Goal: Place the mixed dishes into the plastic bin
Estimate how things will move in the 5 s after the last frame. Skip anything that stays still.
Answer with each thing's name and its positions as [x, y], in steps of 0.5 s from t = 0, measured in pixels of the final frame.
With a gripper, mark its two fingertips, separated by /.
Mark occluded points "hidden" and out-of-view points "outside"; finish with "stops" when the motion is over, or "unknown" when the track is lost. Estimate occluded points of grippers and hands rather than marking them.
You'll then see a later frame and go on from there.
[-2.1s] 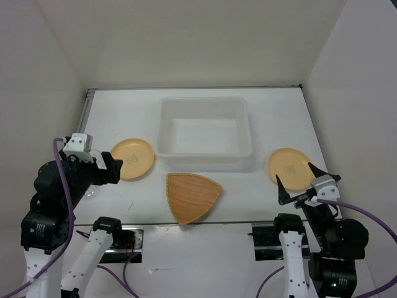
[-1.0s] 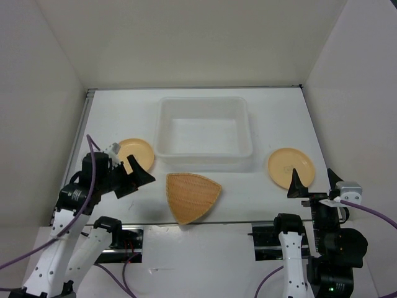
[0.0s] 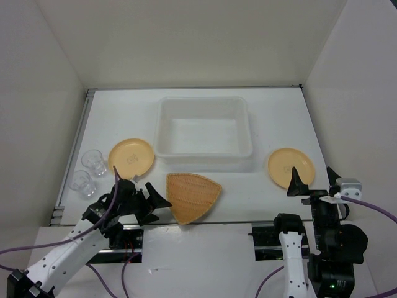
triangular woven wicker dish: [192, 197] [192, 197] [192, 197] [192, 196] [198, 179] [221, 124] [219, 114] [214, 125] [212, 130] stops
robot's left gripper: [159, 217]/[171, 204] [161, 215]/[173, 201] [166, 208]/[178, 195] [176, 197]/[177, 197] [177, 185]/[178, 184] [199, 125]/[199, 124] [201, 122]/[201, 122] [199, 135]/[199, 134] [197, 140]/[210, 126] [162, 104]/[182, 93] [138, 122]/[162, 120]
robot's right gripper: [295, 164]/[327, 164] [295, 163]/[327, 163] [295, 161]/[327, 161] [297, 161]/[329, 162] [298, 160]/[329, 162] [293, 163]/[325, 162] [291, 160]/[323, 159] [292, 161]/[323, 160] [293, 161]/[324, 160] [285, 137]/[311, 139] [284, 145]/[307, 142]

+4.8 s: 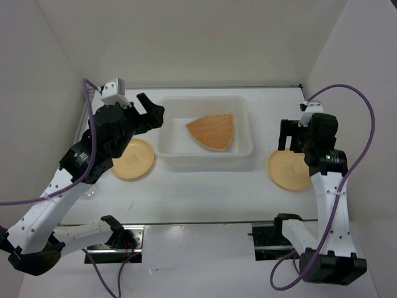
round orange plate: [291, 169] [291, 169] [291, 168] [287, 139] [284, 110] [223, 97] [214, 127] stops
robot's left gripper: [140, 113]/[163, 107] [140, 128]/[164, 128] [141, 133]/[164, 134] [150, 133]/[173, 133] [141, 133]/[164, 131] [124, 139]/[145, 133] [123, 147]/[143, 137] [131, 157]/[152, 147] [122, 167]/[136, 150] [118, 176]/[127, 157] [121, 184]/[126, 171]
robot's right gripper: [280, 139]/[304, 139] [299, 160]/[321, 155] [293, 173]/[314, 170] [303, 169]/[306, 168] [308, 130]/[308, 130] [245, 79]/[245, 79] [229, 114]/[229, 114] [223, 94]/[238, 83] [252, 125]/[270, 117] [260, 140]/[279, 134] [259, 142]/[278, 137]

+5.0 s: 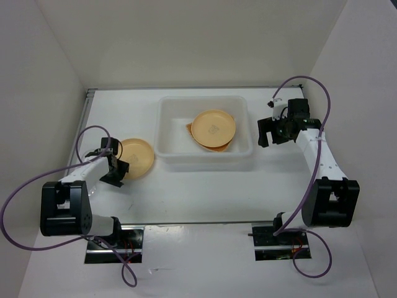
round orange plate: [131, 159] [128, 140] [147, 84] [200, 108] [216, 125] [213, 128] stops
clear plastic cup: hidden [94, 163] [94, 163] [94, 163] [94, 163] [94, 163] [94, 163] [94, 163] [96, 162] [99, 160] [151, 74]
robot's left gripper: [121, 183]/[126, 172] [120, 164]/[120, 164] [112, 97]/[112, 97] [190, 119]/[190, 119] [196, 127]/[196, 127] [187, 129]/[199, 125] [146, 93]/[167, 87] [102, 154]/[122, 143] [100, 157]/[118, 147] [106, 151]/[106, 151] [153, 64]/[153, 64]
robot's right gripper: [259, 142]/[278, 137] [258, 143]/[277, 138] [257, 150]/[275, 146] [258, 148]/[276, 144] [260, 148]/[279, 145] [261, 148]/[279, 145] [264, 148]/[283, 143] [268, 146]/[290, 138] [269, 147]/[291, 140] stops

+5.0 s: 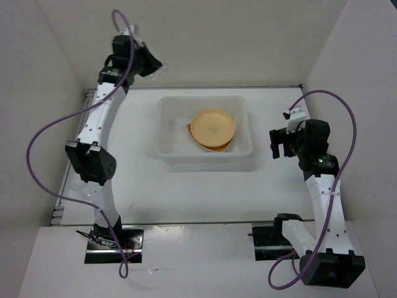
clear plastic cup: [154, 70] [173, 117] [174, 124] [174, 124] [174, 124] [174, 124] [174, 124] [174, 124] [174, 124] hidden hidden
clear plastic cup: [83, 184] [83, 184] [83, 184] [83, 184] [83, 184] [83, 184] [86, 180] [105, 137] [154, 124] [170, 136] [173, 140]
robot's left gripper: [160, 65]/[161, 65] [181, 113]/[181, 113] [173, 120]/[188, 120] [89, 117]/[112, 103] [88, 171]/[106, 155] [85, 177]/[101, 162] [90, 171]/[93, 168] [106, 124]/[107, 123] [170, 98]/[171, 98] [177, 133]/[178, 133] [176, 135]/[182, 137]

